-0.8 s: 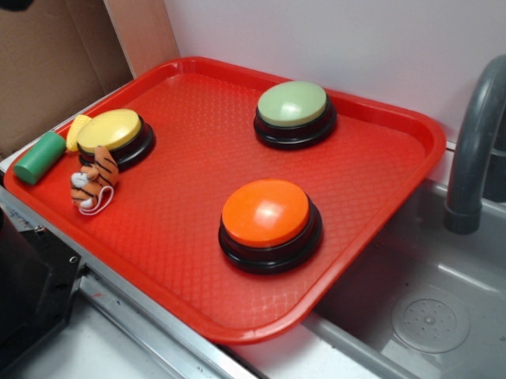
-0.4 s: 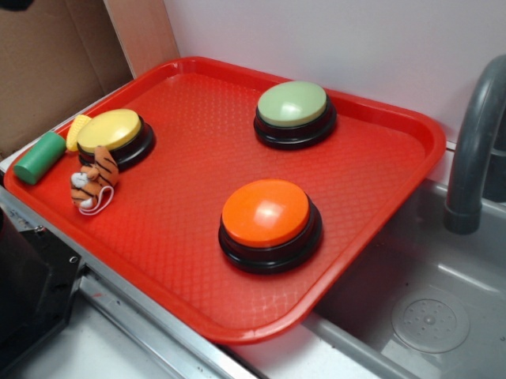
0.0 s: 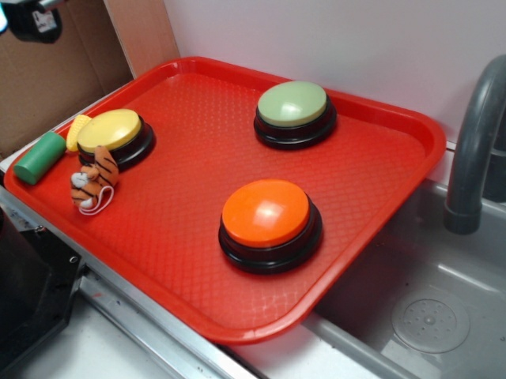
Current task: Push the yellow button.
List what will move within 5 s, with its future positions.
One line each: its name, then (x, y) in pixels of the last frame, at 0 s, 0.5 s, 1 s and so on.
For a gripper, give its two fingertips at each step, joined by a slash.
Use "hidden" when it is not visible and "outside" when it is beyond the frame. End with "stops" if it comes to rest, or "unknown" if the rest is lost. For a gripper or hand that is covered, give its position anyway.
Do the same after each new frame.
robot's right gripper: (9, 34)/(51, 42) (37, 51)/(76, 64) (56, 61)/(94, 78) (98, 95)/(129, 117) (99, 112)/(128, 132) (79, 95)/(109, 113) (60, 60)/(96, 73) (51, 36)/(88, 49) (56, 19)/(93, 33) outside/(109, 14) outside/(128, 10)

